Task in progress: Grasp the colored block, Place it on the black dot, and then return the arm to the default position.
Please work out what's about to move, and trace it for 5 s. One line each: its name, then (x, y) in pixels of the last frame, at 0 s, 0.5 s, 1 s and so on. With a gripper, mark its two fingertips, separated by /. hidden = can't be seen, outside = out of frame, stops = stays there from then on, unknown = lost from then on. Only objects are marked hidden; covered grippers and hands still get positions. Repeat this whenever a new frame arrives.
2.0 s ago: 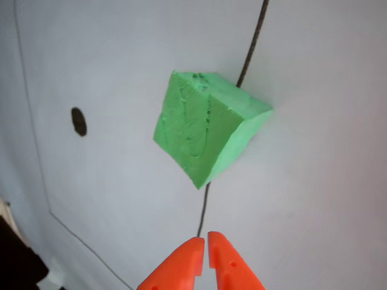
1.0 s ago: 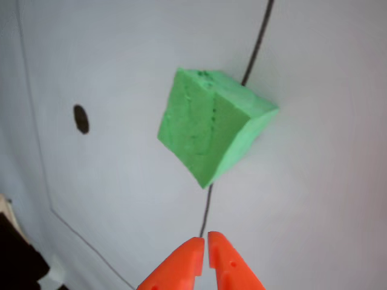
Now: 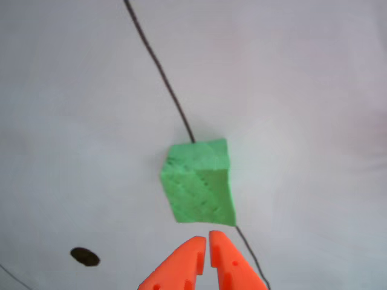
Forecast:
green foam block: (199, 183) (182, 178) (164, 174) (144, 178) (114, 226) (112, 240) (105, 249) (112, 248) (170, 247) (182, 247) (183, 247)
orange gripper: (201, 237)/(214, 231) (133, 235)/(214, 230) (65, 238)/(215, 230) (0, 262)/(214, 230) (0, 269)/(214, 231) (0, 270)/(214, 231) (15, 249)/(215, 231) (51, 239)/(215, 231) (121, 230)/(215, 231) (139, 231)/(215, 231) (141, 231)/(215, 231)

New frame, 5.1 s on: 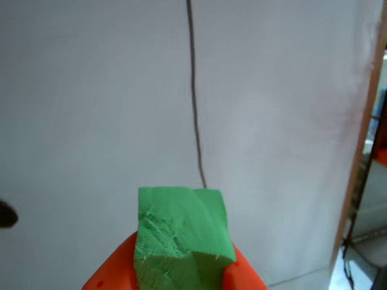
green foam block: (183, 247) (183, 247) (182, 247) (182, 248) (182, 248) (182, 248) (182, 248) (182, 248) (181, 248) (177, 249) (170, 239)
orange gripper: (141, 231)/(215, 231) (141, 231)/(215, 231) (141, 231)/(214, 231) (141, 232)/(214, 231) (141, 232)/(214, 231) (141, 232)/(214, 231) (141, 232)/(214, 231) (141, 232)/(214, 231) (139, 232)/(213, 231) (132, 232)/(213, 231) (78, 241)/(213, 232)

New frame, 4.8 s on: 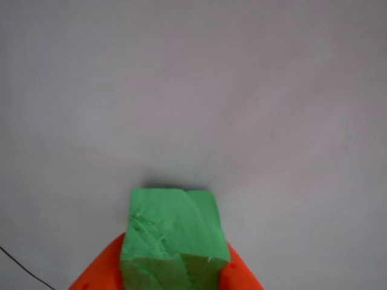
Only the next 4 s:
green foam block: (174, 249) (163, 225) (100, 146) (150, 115) (118, 102) (132, 97) (143, 126) (145, 123) (116, 113)
orange gripper: (127, 233)/(213, 231) (4, 254)/(213, 232) (15, 250)/(213, 231) (193, 236)/(213, 232) (200, 238)/(213, 232) stops

